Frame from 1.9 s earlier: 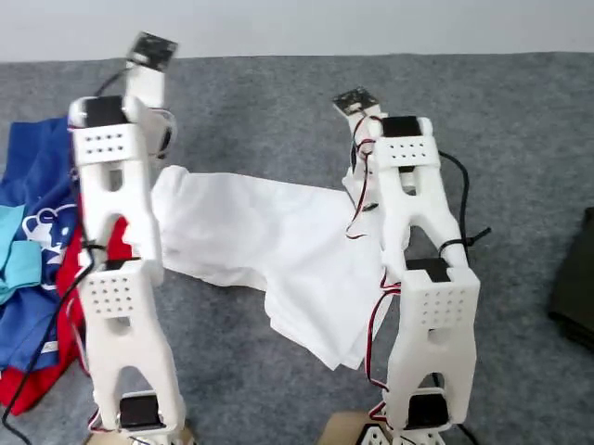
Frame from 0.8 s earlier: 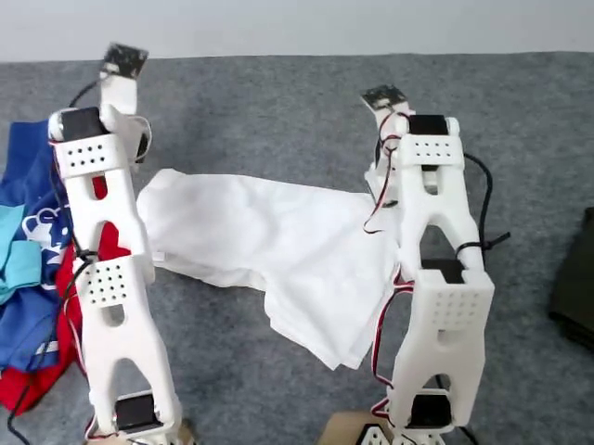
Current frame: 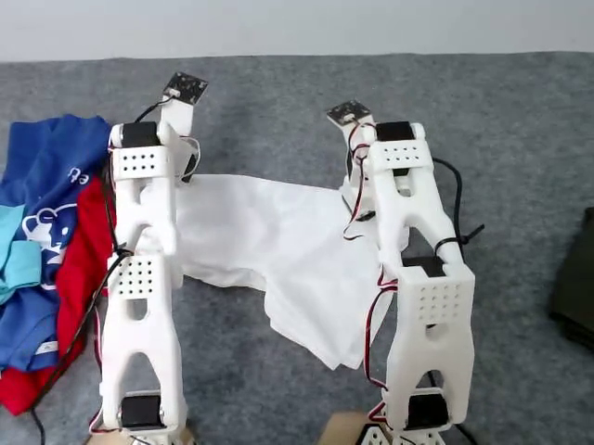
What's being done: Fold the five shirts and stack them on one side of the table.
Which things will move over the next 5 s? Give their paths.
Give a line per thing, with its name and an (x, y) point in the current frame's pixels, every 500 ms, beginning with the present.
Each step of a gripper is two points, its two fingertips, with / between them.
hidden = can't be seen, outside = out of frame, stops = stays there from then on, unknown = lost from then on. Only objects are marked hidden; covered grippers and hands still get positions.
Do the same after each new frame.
left gripper: (182, 195)/(170, 191) (168, 195)/(156, 192) (183, 203)/(171, 198) (178, 203)/(166, 199) (177, 203)/(165, 199) (174, 190)/(162, 186) (164, 170)/(150, 167) (150, 155)/(136, 154) (175, 181)/(161, 178) (225, 231)/(213, 223) (262, 273)/(252, 262)
right gripper: (361, 223)/(371, 218) (382, 223)/(393, 218) (381, 223)/(391, 218) (390, 228)/(400, 223) (407, 230)/(417, 225) (411, 225)/(421, 221) (399, 216)/(410, 211) (391, 213)/(401, 215) (421, 227)/(432, 233) (475, 250)/(487, 253) (519, 276)/(532, 277)

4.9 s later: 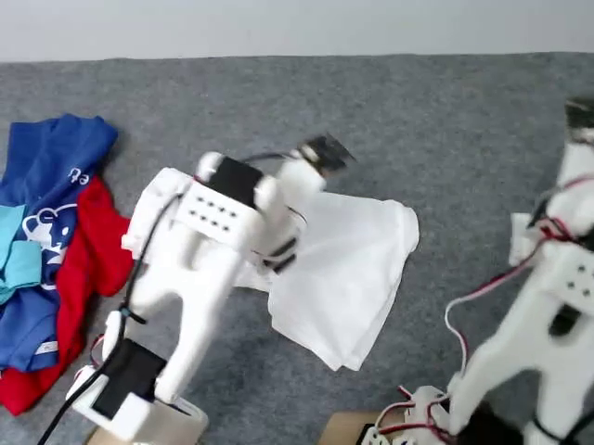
white shirt: (280, 254) (280, 254) (280, 254) (280, 254) (280, 254) (280, 254) (280, 254) (280, 254) (280, 254) (278, 248) (275, 241)
left gripper: (265, 271)/(255, 260) (248, 282)/(237, 270) (252, 302)/(245, 288) (282, 341)/(282, 323) (297, 364)/(300, 344) (307, 353)/(311, 332) (310, 351)/(314, 333) (311, 351)/(314, 337) (313, 351)/(315, 341) (316, 328)/(317, 319) (319, 298)/(319, 291)
right gripper: (518, 269)/(531, 270) (524, 305)/(537, 307) (525, 331)/(538, 332) (520, 337)/(533, 339) stops

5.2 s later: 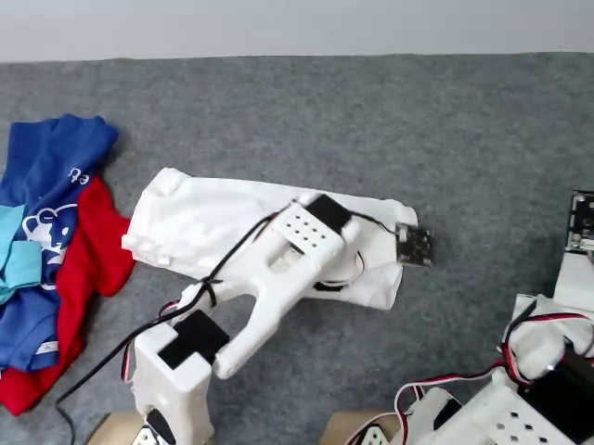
left gripper: (320, 286)/(320, 279) (319, 268)/(318, 260) (316, 245)/(314, 238) (311, 243)/(304, 226) (301, 254)/(295, 232) (283, 255)/(275, 233) (294, 267)/(287, 245) (304, 280)/(299, 257) (301, 271)/(295, 249) (297, 262)/(291, 241) (260, 228)/(249, 214)
right gripper: (519, 339)/(532, 341) (519, 339)/(532, 341) (519, 339)/(532, 341) (515, 342)/(528, 344) (509, 348)/(522, 350) (508, 349)/(521, 351) (508, 350)/(521, 351) (507, 350)/(520, 352) (507, 350)/(520, 352) (507, 350)/(520, 352) (493, 345)/(506, 347)

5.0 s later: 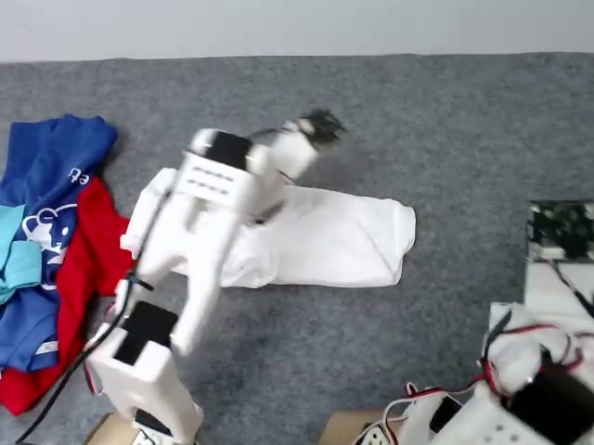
left gripper: (260, 228)/(249, 214) (184, 193)/(170, 187) (188, 187)/(175, 182) (184, 184)/(172, 181) (171, 189)/(159, 186) (181, 192)/(169, 189) (189, 199)/(177, 197) (181, 200)/(169, 198) (175, 196)/(164, 194) (190, 185)/(178, 182) (189, 194)/(177, 193)
right gripper: (493, 345)/(506, 347) (443, 267)/(456, 266) (416, 243)/(429, 241) (397, 242)/(409, 240) (379, 236)/(391, 234) (376, 238)/(388, 236) (379, 232)/(390, 229) (384, 227)/(395, 224) (389, 225)/(400, 222) (392, 227)/(403, 224) (394, 227)/(405, 225)

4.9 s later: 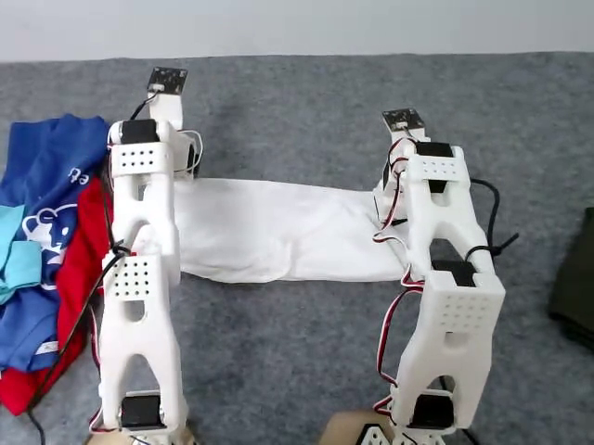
white shirt: (278, 230) (282, 231) (287, 230) stops
left gripper: (192, 194)/(181, 193) (174, 193)/(163, 193) (126, 183)/(114, 184) (121, 178)/(105, 179) (148, 186)/(127, 187) (162, 203)/(136, 203) (175, 220)/(146, 218) (183, 225)/(160, 221) (181, 222)/(174, 221) (177, 226)/(153, 221) (181, 229)/(163, 221)
right gripper: (392, 227)/(403, 224) (401, 228)/(412, 226) (408, 230)/(419, 227) (406, 212)/(417, 210) (405, 196)/(417, 195) (415, 203)/(427, 202) (426, 209)/(438, 209) (424, 215)/(436, 214) stops

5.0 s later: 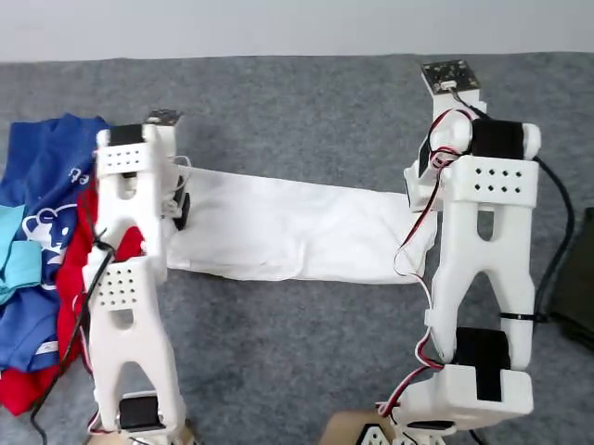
white shirt: (289, 230) (277, 229) (235, 226) (259, 228) (285, 229) (291, 229) stops
left gripper: (181, 229)/(163, 221) (168, 221)/(160, 218) (127, 211)/(119, 210) (194, 201)/(187, 199) (284, 216)/(277, 212) (314, 217)/(307, 212) (335, 228)/(327, 222) (336, 230)/(325, 222) (255, 193)/(240, 188) (192, 177)/(174, 173) (154, 189)/(136, 188)
right gripper: (422, 219)/(434, 218) (440, 225)/(453, 223) (460, 229)/(473, 228) (472, 232)/(485, 231) (472, 240)/(485, 239) (466, 259)/(479, 258) (466, 259)/(479, 258) (460, 257)/(473, 256) (428, 250)/(441, 249) (391, 242)/(403, 242) (346, 232)/(359, 234)

